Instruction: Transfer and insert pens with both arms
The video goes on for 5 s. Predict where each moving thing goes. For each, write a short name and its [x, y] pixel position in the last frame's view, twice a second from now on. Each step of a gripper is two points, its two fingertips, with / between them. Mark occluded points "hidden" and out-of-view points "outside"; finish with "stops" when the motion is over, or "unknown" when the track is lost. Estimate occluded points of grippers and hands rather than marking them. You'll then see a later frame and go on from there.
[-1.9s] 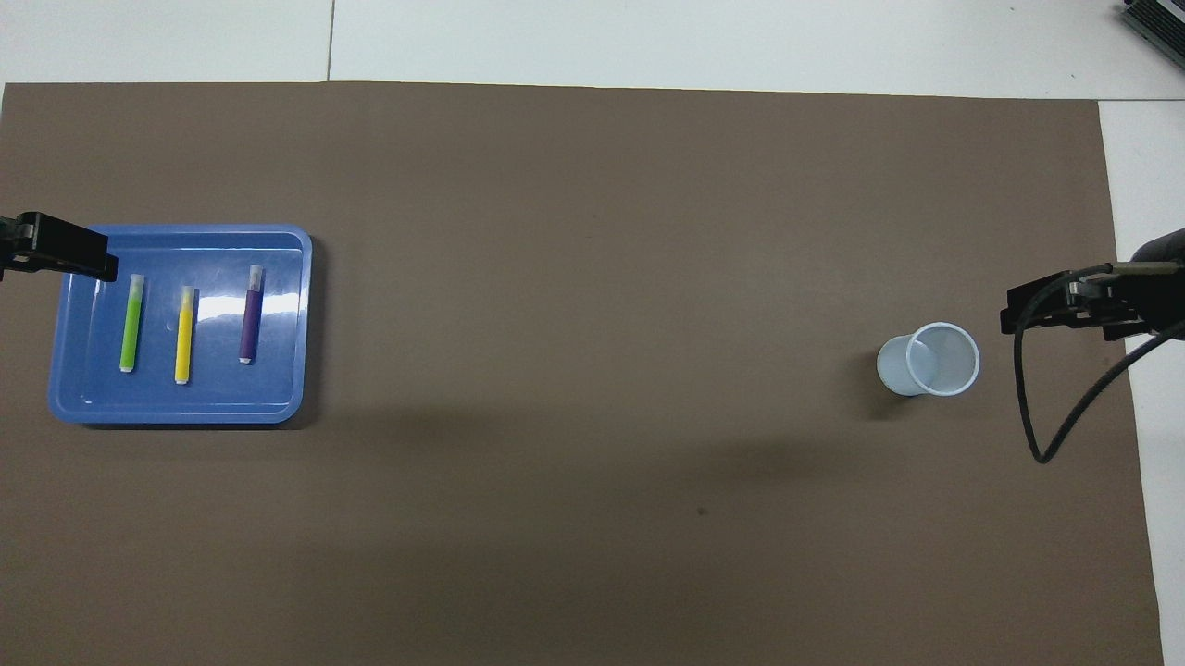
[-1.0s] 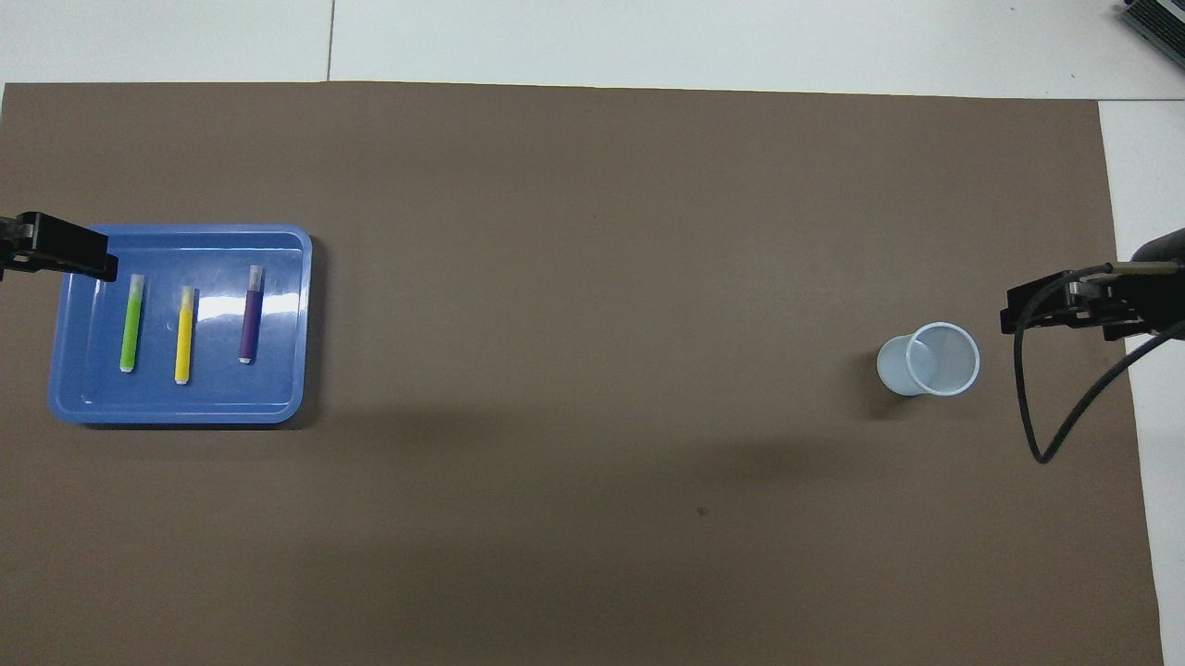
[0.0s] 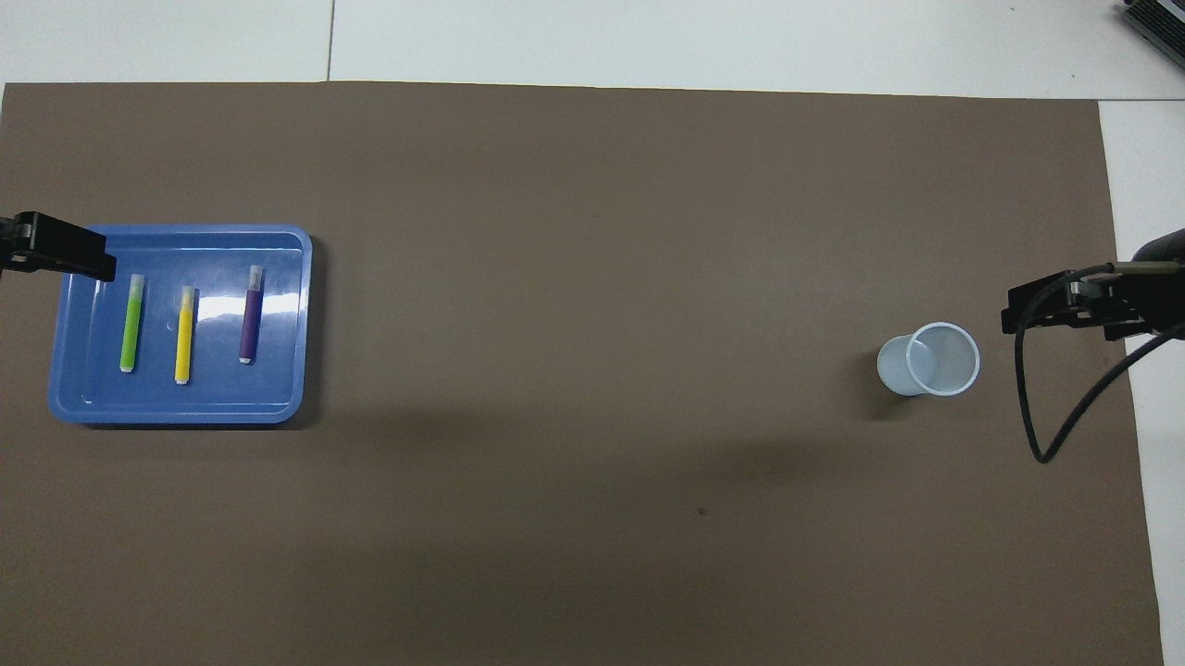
robot's left gripper: [101, 268]/outside [100, 267]/outside [91, 265]/outside [107, 277]/[8, 282] [137, 284]/[45, 290] [171, 283]/[87, 288] [203, 268]/[125, 273] [232, 264]/[160, 268] [249, 267]/[183, 271] [261, 271]/[196, 275] [270, 277]/[212, 281]

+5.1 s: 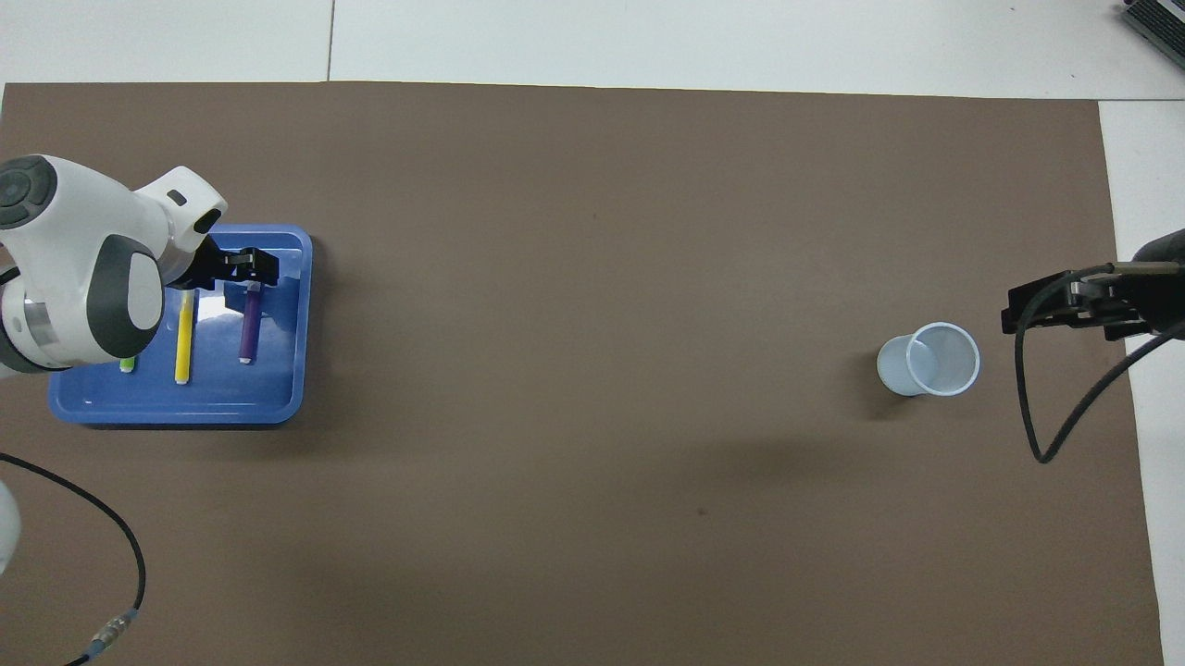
purple pen: [252, 314] [252, 314] [252, 314] [248, 312] [238, 302] [236, 293] [248, 273] [255, 251] [240, 234] [261, 213] [331, 193]
robot's left gripper: [270, 277]/[213, 282] [265, 280]/[230, 282] [255, 280]/[244, 281] [255, 280]/[244, 281] [242, 269]/[231, 270] [238, 249]/[227, 252] [250, 230]/[240, 237] [236, 208]/[227, 217] [213, 192]/[206, 204] [249, 175]/[245, 189] [297, 171]/[296, 186]
robot's right gripper: [1105, 328]/[1008, 322] [1105, 328]/[1008, 322] [1105, 328]/[1008, 322] [1105, 328]/[1008, 322] [1105, 328]/[1008, 322] [1102, 329]/[1005, 323] [1058, 335]/[961, 336] [1015, 344]/[922, 348] [992, 329]/[905, 340] [947, 319]/[865, 327] [902, 323]/[823, 309]

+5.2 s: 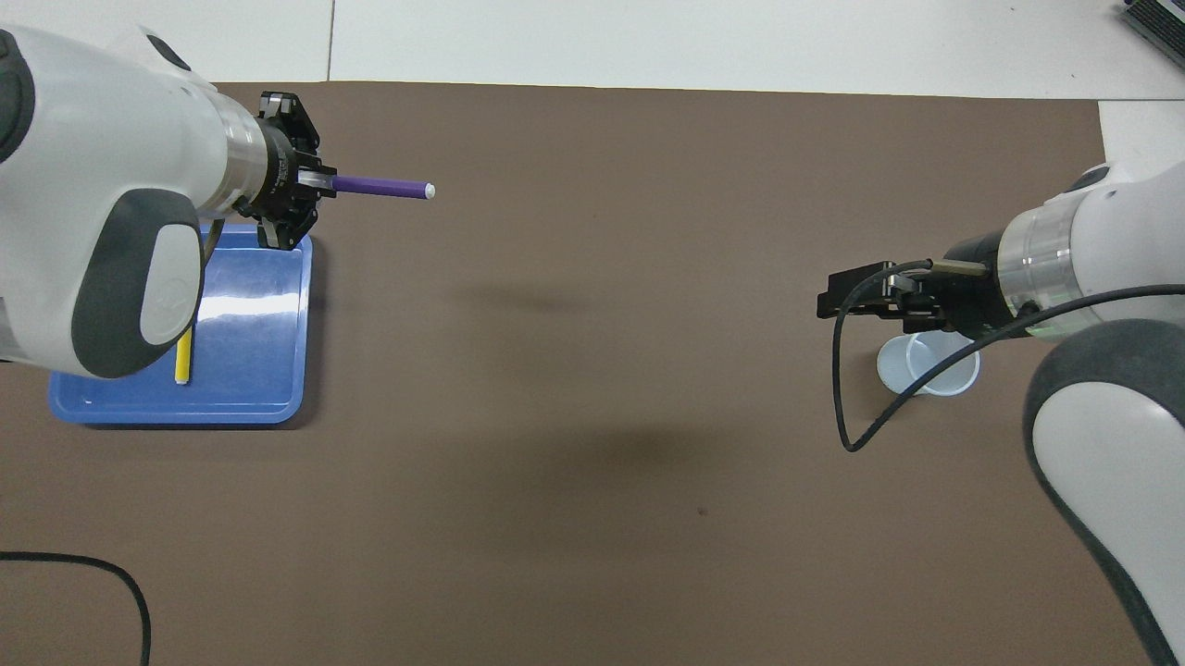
purple pen: [367, 185] [400, 184] [424, 189] [424, 190] [432, 193] [441, 196] stops
robot's left gripper: [321, 172]/[320, 188] [354, 177]/[356, 193] [374, 182]/[376, 199] [370, 186]/[373, 203] [376, 188]/[379, 204] [390, 192]/[393, 209] stops
robot's right gripper: [901, 322]/[822, 307] [850, 312]/[781, 277] [769, 237]/[751, 160] [569, 254]/[554, 179] [532, 263]/[515, 186] [495, 261]/[475, 193] [495, 245]/[478, 184] [496, 224]/[483, 176] [489, 208]/[482, 183] stops

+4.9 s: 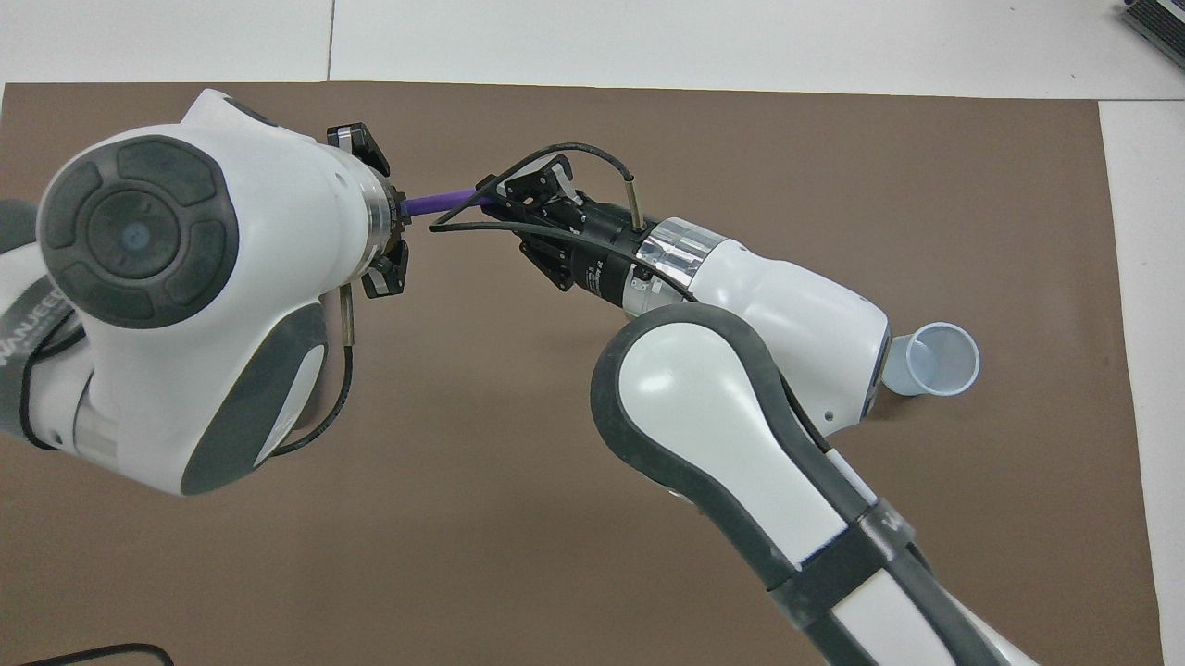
purple pen: [442, 202] [446, 200] [460, 209] [532, 262] [673, 325] [835, 347] hidden hidden hidden [926, 353] [924, 355]
robot's left gripper: [391, 199]/[395, 216] [386, 185]/[396, 228] [366, 157]/[390, 255] [294, 146]/[282, 243] [237, 194]/[182, 264] [187, 256]/[109, 292] [169, 291]/[89, 308] [172, 297]/[96, 304] [182, 297]/[110, 298] [189, 300]/[127, 297] [197, 295]/[137, 292]
robot's right gripper: [485, 201]/[481, 187] [489, 199]/[485, 184] [504, 196]/[499, 182] [543, 244]/[533, 235] [691, 301]/[678, 300] [844, 318]/[830, 324] [926, 291]/[913, 299] [930, 293]/[918, 302] [932, 315]/[920, 323] [955, 322]/[923, 344] [975, 304]/[911, 346]

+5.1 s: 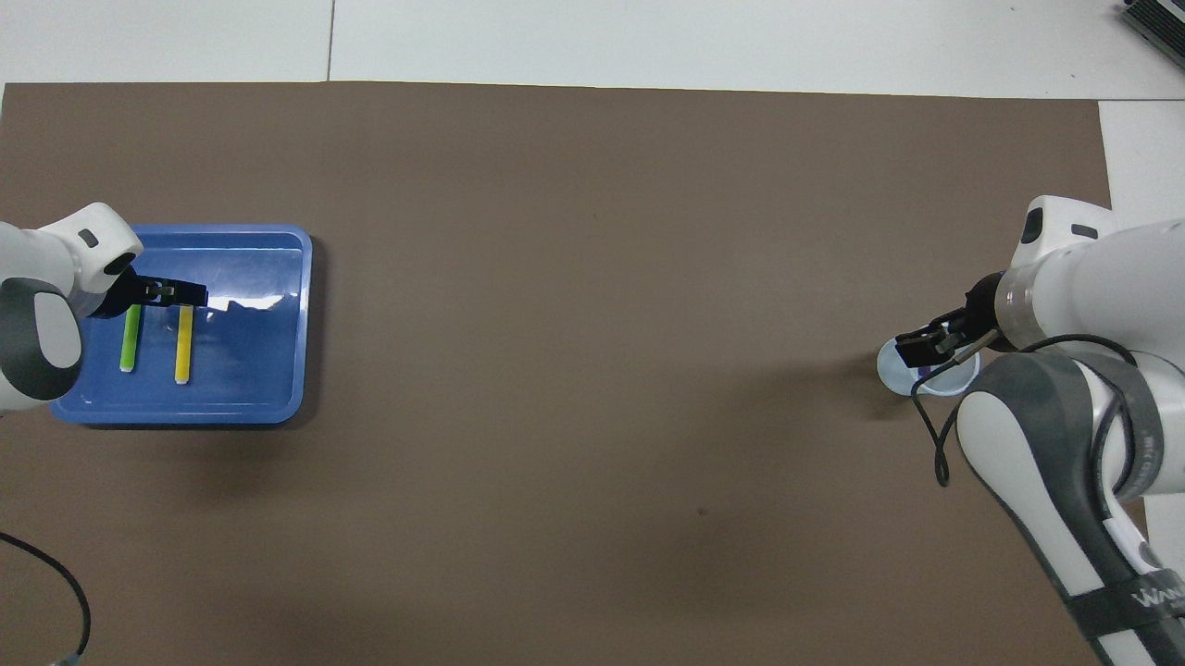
yellow pen: [185, 335] [185, 335] [185, 335] [180, 335] [175, 333] [172, 329] [162, 318] [169, 297] [184, 274] [209, 246] [270, 218]
robot's left gripper: [198, 295]/[139, 293] [201, 297]/[149, 293] [197, 298]/[156, 295] [188, 297]/[167, 296] [185, 296]/[174, 295] [179, 288]/[168, 287] [170, 279]/[159, 279] [165, 254]/[153, 258] [156, 233]/[145, 241] [174, 213]/[166, 226] [231, 193]/[229, 209]
robot's right gripper: [969, 301]/[904, 342] [888, 312]/[817, 330] [847, 328]/[776, 328] [822, 341]/[752, 327] [822, 341]/[752, 327] [822, 341]/[752, 327] [822, 341]/[752, 327] [822, 341]/[752, 327] [822, 341]/[752, 327] [800, 345]/[737, 319] [736, 331]/[691, 278]

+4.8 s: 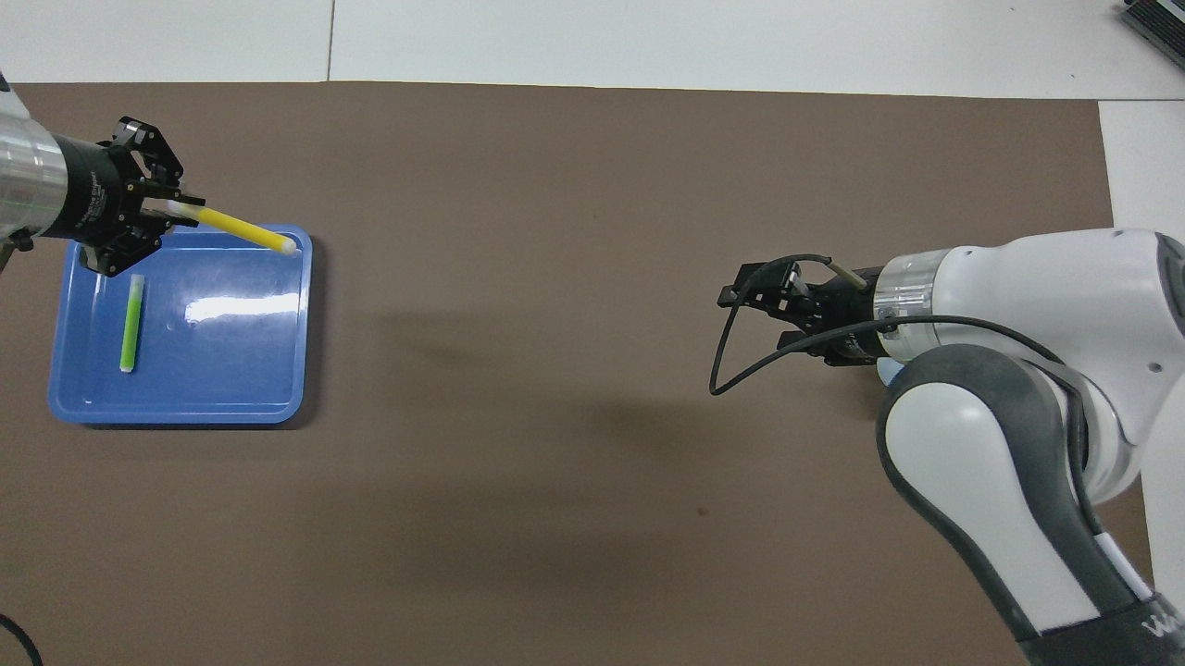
yellow pen: [231, 226] [315, 210] [367, 205] [412, 222] [415, 227] stops
robot's left gripper: [191, 199]/[187, 214] [272, 196]/[273, 213] [323, 202]/[328, 219] [355, 225]/[360, 241] [360, 231]/[365, 247] stops
robot's right gripper: [773, 340]/[719, 298] [716, 317]/[676, 258] [632, 296]/[601, 222] [571, 283]/[544, 199] [519, 270]/[489, 188] [488, 267]/[465, 199] [489, 257]/[470, 198] [487, 238]/[471, 186] [473, 241]/[457, 193] [469, 230]/[460, 204] [466, 227]/[461, 211]

